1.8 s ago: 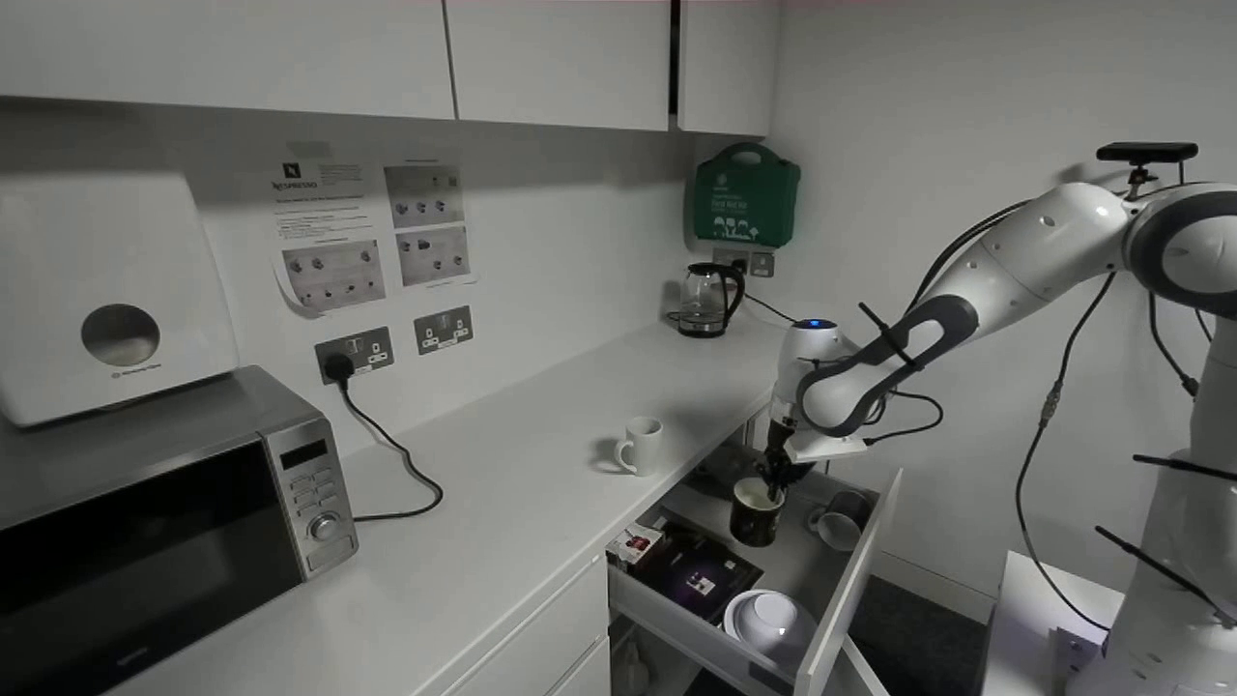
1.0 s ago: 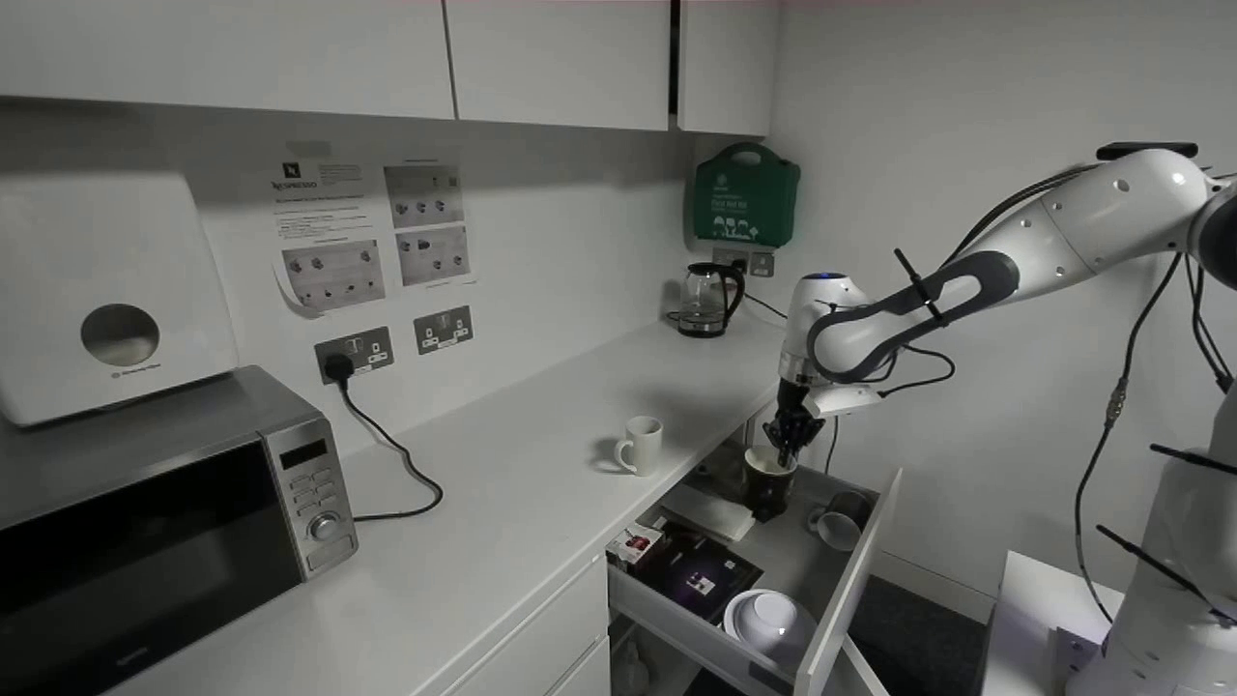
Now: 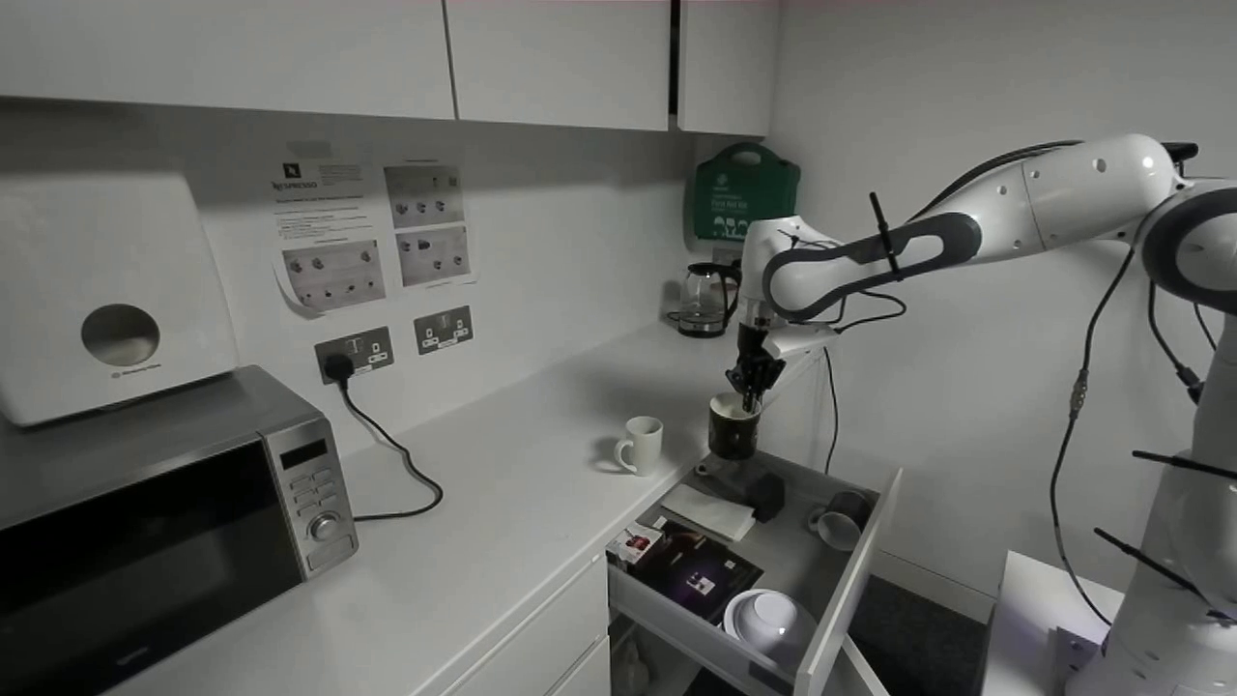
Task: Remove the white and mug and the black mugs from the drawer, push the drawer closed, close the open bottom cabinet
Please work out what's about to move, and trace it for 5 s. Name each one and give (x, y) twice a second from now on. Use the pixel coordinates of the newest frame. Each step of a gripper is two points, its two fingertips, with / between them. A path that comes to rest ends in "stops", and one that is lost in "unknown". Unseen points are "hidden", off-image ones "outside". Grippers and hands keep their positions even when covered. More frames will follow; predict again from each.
black mug: (733, 427) (708, 421) (698, 420) (696, 420) (694, 420) (686, 421) stops
gripper: (752, 411)/(749, 412) (721, 407)/(718, 408) (717, 398)/(714, 400) (719, 394)/(717, 395) (706, 400)/(705, 402) (695, 404)/(694, 406) (690, 403)/(689, 404) stops

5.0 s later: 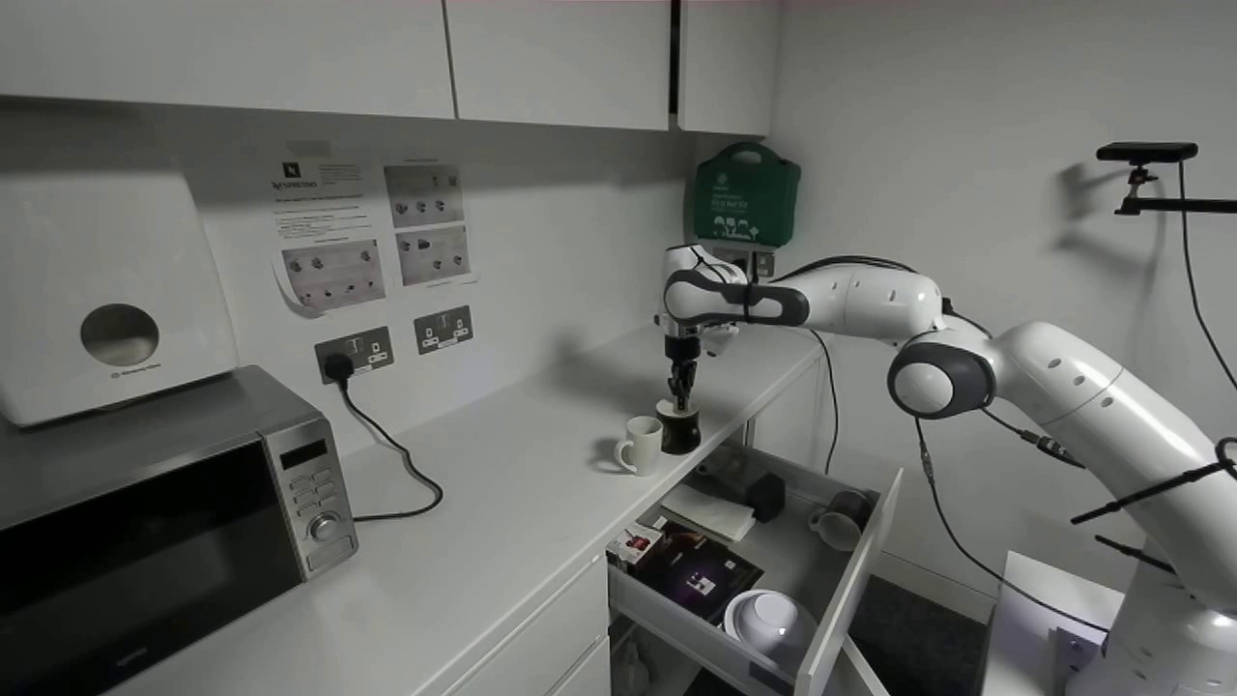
gripper: (684, 410)/(683, 411) (684, 407)/(679, 412) (687, 398)/(675, 411) (689, 400)/(673, 412) (688, 412)/(668, 422) (691, 409)/(669, 418) (701, 397)/(678, 404) (722, 385)/(698, 390) (765, 406)/(740, 411) (821, 450)/(795, 456) (869, 495)/(842, 501)

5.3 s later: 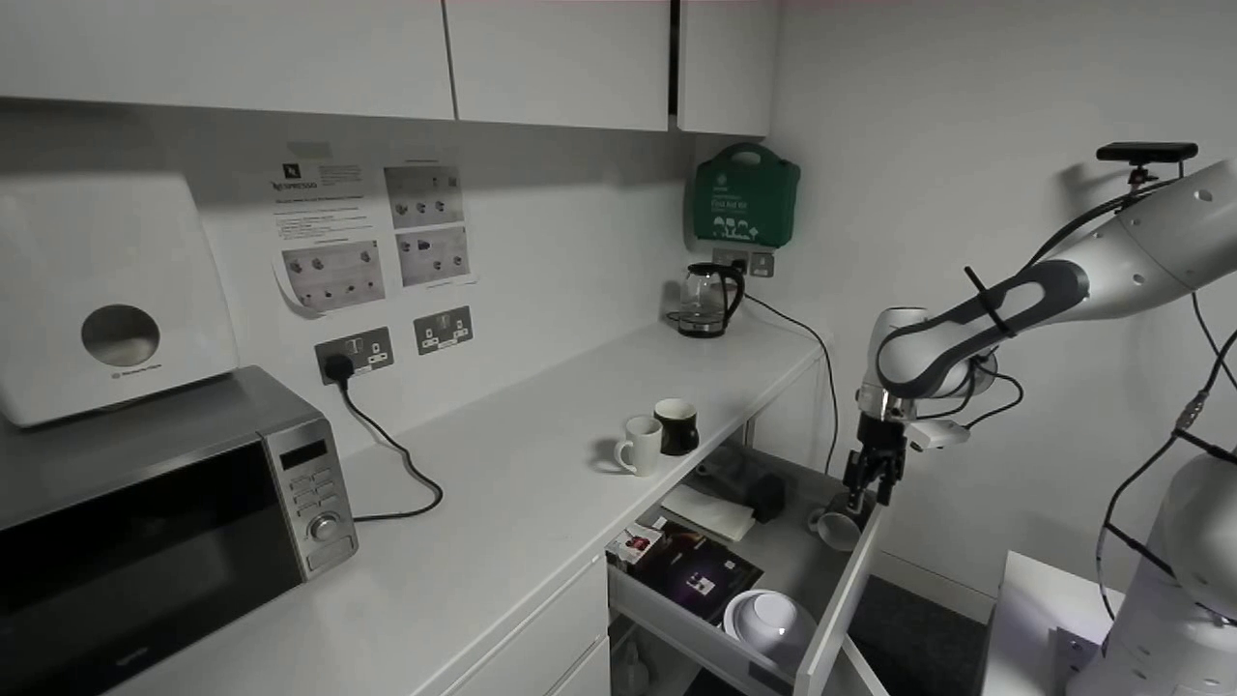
white drawer: (761, 570) (761, 570) (761, 570) (761, 570) (761, 570) (761, 570) (761, 570) (761, 570) (745, 565) (723, 555) (713, 549)
gripper: (880, 504)/(853, 511) (890, 527)/(862, 537) (895, 540)/(866, 551) (892, 533)/(869, 549) (887, 528)/(868, 550) (886, 523)/(870, 546) (893, 523)/(880, 549) (894, 526)/(881, 551) (868, 538)/(852, 558) (812, 536)/(794, 552) (795, 535)/(776, 550)

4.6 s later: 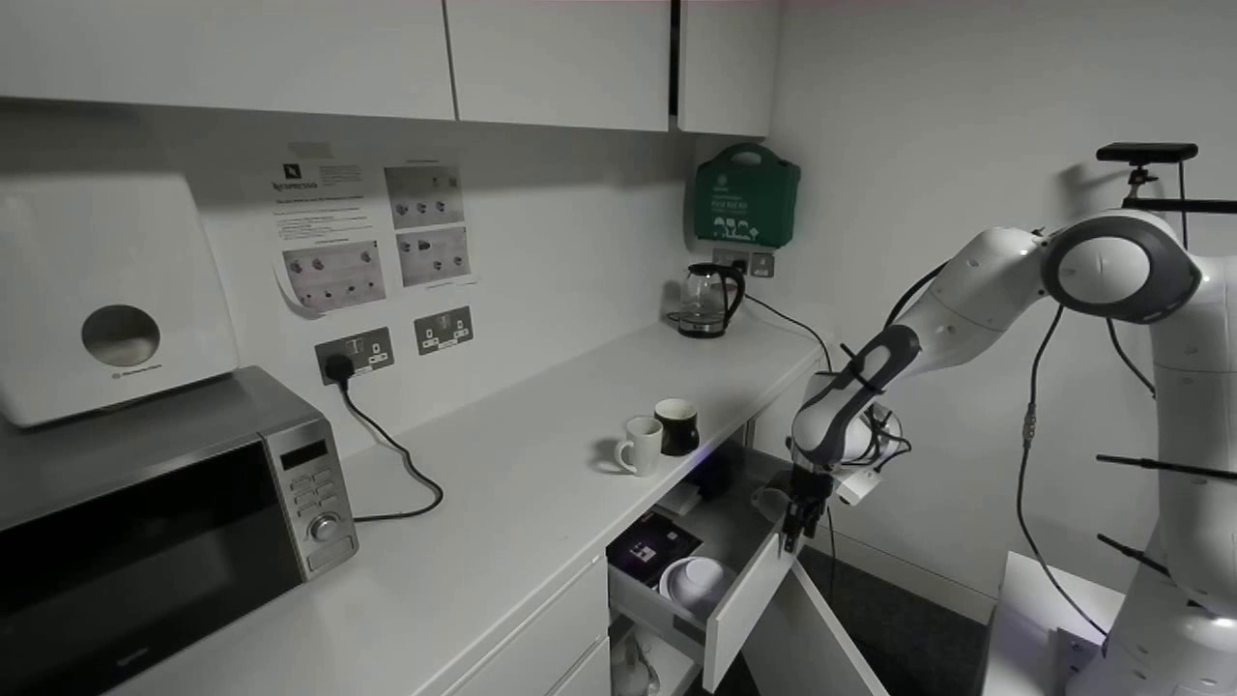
white drawer: (719, 553) (711, 548) (702, 542) (692, 534) (686, 528) (683, 525) stops
gripper: (807, 536)/(789, 552) (791, 533)/(772, 547) (773, 519)/(755, 533) (741, 496)/(722, 508) (728, 496)/(709, 506) (717, 494)/(699, 505) (708, 496)/(691, 507) (699, 497)/(683, 508) (702, 501)/(687, 514) (748, 515)/(730, 527) (799, 514)/(772, 522)

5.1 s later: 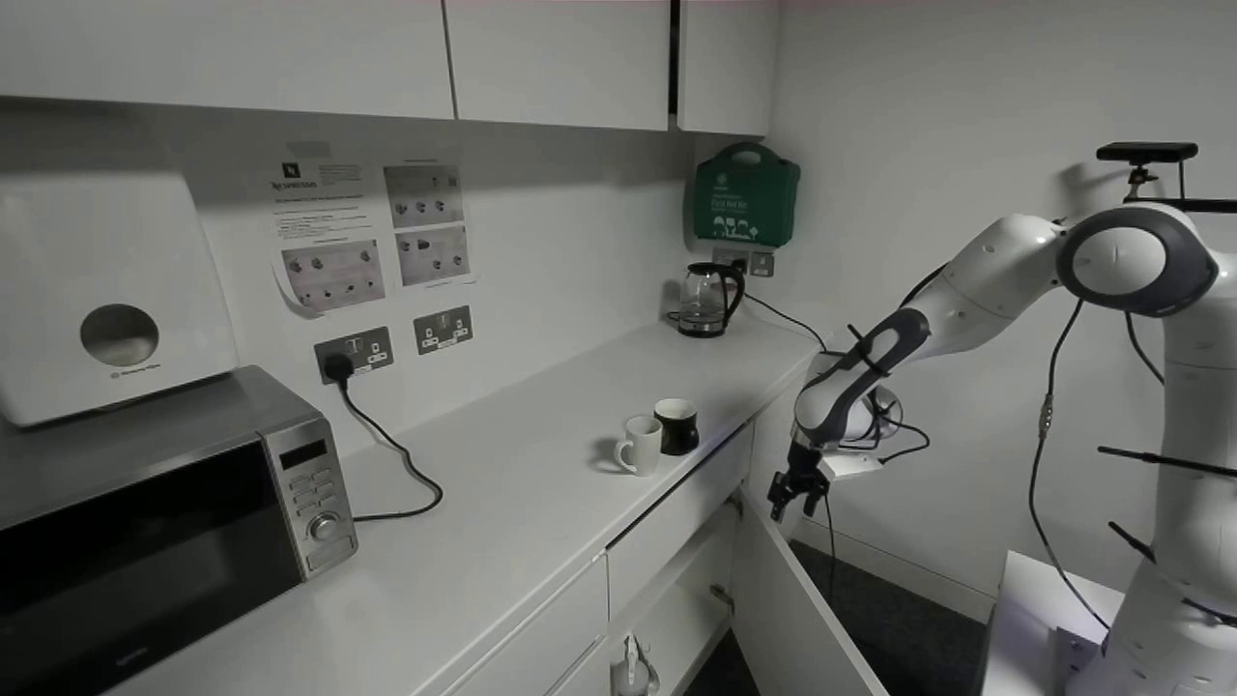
gripper: (806, 515)/(776, 521) (815, 522)/(780, 526) (821, 532)/(786, 537) (826, 542)/(792, 550) (823, 555)/(790, 564) (822, 566)/(789, 576) (820, 567)/(787, 577) (815, 572)/(782, 583) (811, 580)/(778, 590) (800, 583)/(765, 589) (786, 589)/(751, 588)

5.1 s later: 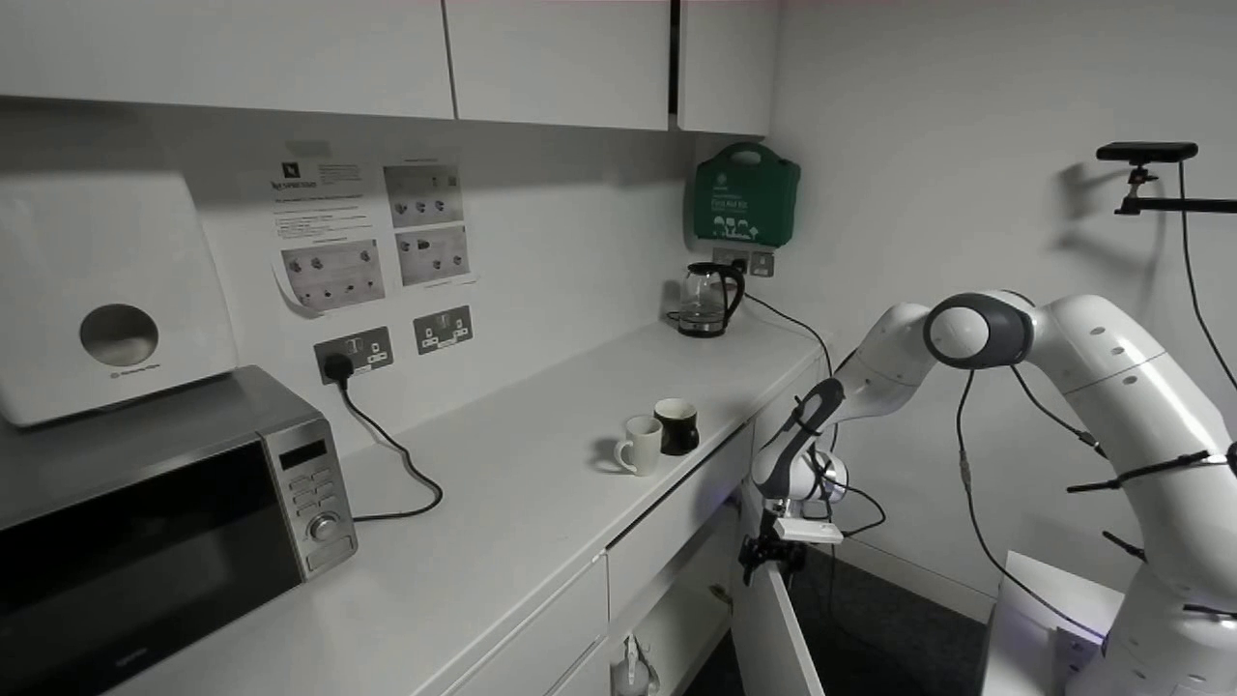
white cabinet door: (769, 634) (754, 633) (739, 631) (728, 630) (721, 630) (715, 631) (707, 632) (691, 629) (669, 623) stops
gripper: (784, 589)/(749, 587) (767, 588)/(733, 582) (748, 584)/(716, 574) (740, 584)/(708, 572) (734, 583)/(703, 571) (744, 598)/(712, 586) (738, 601)/(707, 590) (727, 600)/(696, 589) (724, 593)/(697, 582) (744, 570)/(720, 563) (792, 549)/(767, 546)

